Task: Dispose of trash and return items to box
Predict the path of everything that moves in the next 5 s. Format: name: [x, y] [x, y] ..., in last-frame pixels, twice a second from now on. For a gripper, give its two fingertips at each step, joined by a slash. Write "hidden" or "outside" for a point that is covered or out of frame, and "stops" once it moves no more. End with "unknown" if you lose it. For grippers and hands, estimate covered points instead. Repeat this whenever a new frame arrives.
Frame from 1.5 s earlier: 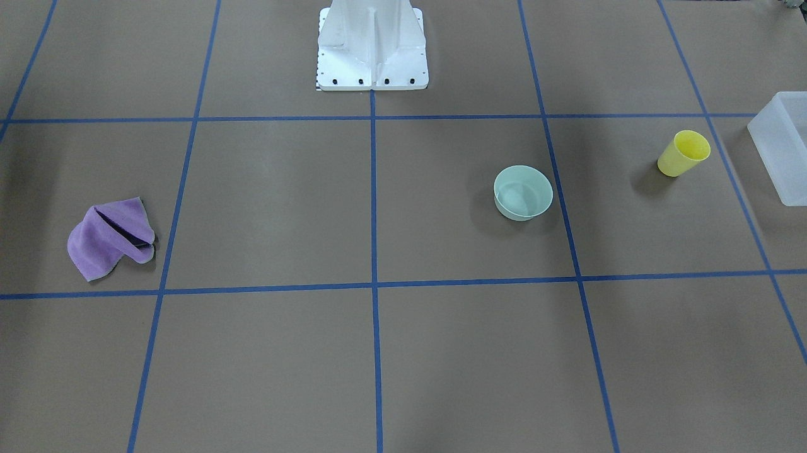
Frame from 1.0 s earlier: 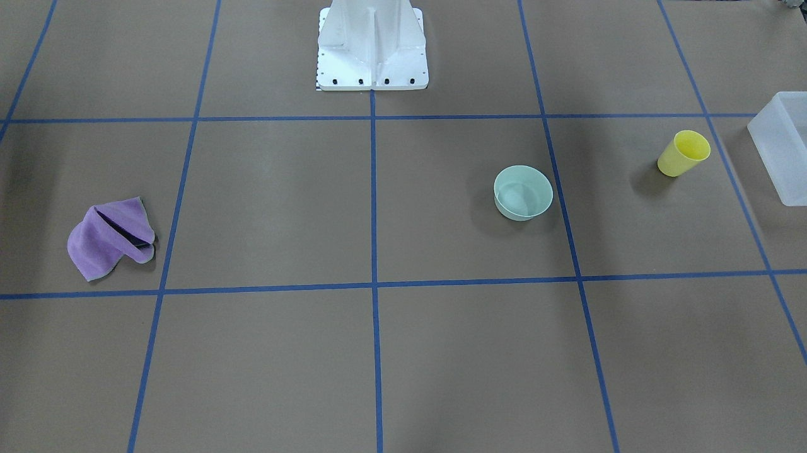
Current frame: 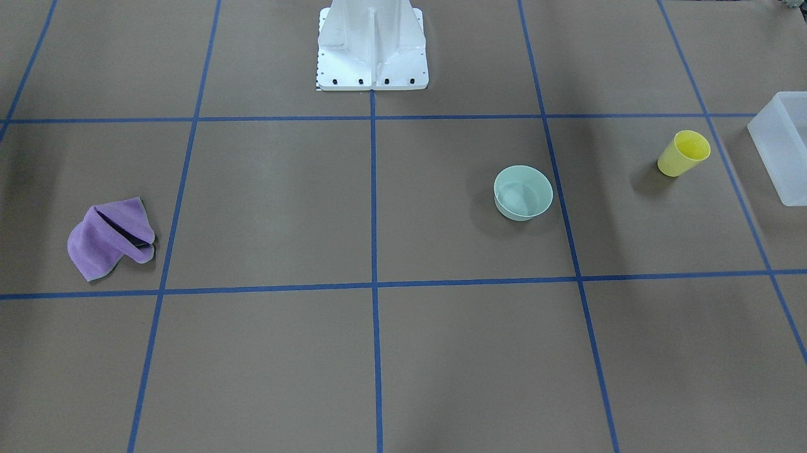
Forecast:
yellow cup: [683, 154] [683, 154] [683, 154] [683, 154] [683, 154] [683, 154] [683, 154] [683, 150] [682, 133] hidden hidden
robot's left gripper: outside outside outside [780, 177]/[742, 179] [748, 152]/[712, 151] [735, 143]/[700, 142] [717, 148]/[684, 146] [699, 152]/[693, 151] [704, 130]/[704, 130] [763, 116]/[762, 116] outside

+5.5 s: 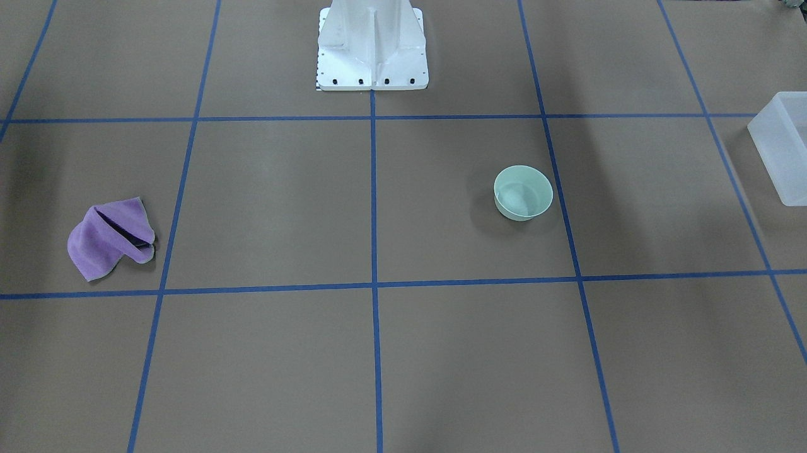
robot's left gripper: outside outside outside outside outside outside outside outside outside outside/[797, 191] outside/[773, 193]
robot's right gripper: outside outside outside outside outside outside outside outside [33, 231]/outside [92, 223]/[43, 224] [121, 220]/[75, 223]

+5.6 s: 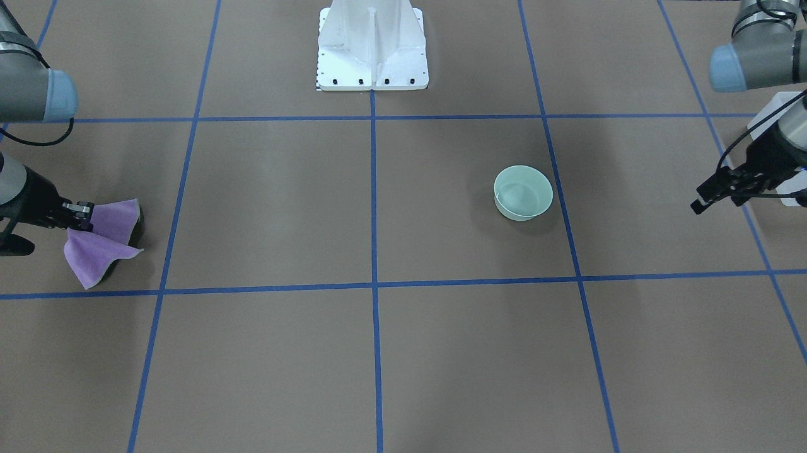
purple cloth: [102, 242] [58, 246] [17, 249] [9, 246] [5, 244] hidden hidden hidden hidden hidden hidden
mint green bowl: [522, 193] [522, 193] [522, 193] [522, 193] [518, 191] [510, 188] [502, 185] [554, 196] [629, 212] [683, 224] hidden
robot's left gripper: [732, 204]/[695, 210] [632, 206]/[598, 211] [577, 195]/[542, 197] [560, 190]/[528, 192] [541, 189]/[528, 190] [525, 180]/[524, 180] [520, 177]/[520, 177] [554, 197]/[553, 197] [638, 220]/[637, 220] [743, 217]/[742, 217] outside
robot's right gripper: [85, 231]/[82, 231] [23, 244]/[21, 244] outside outside outside outside outside outside outside outside outside

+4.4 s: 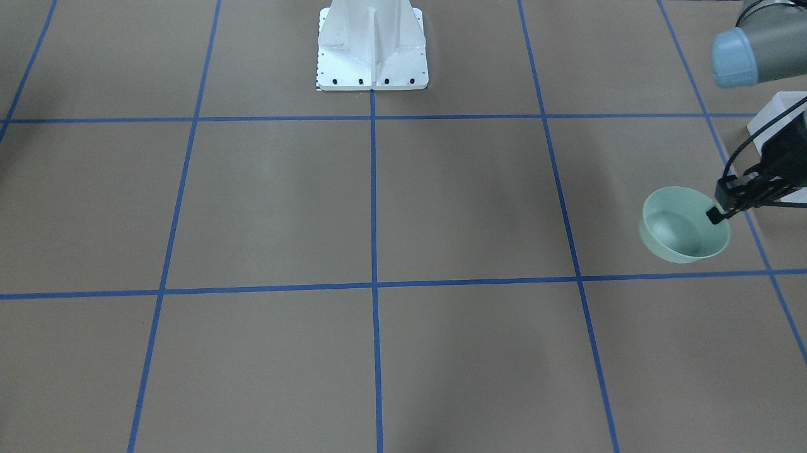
robot's left gripper: [711, 220]/[710, 220] outside outside outside outside outside outside outside outside outside outside

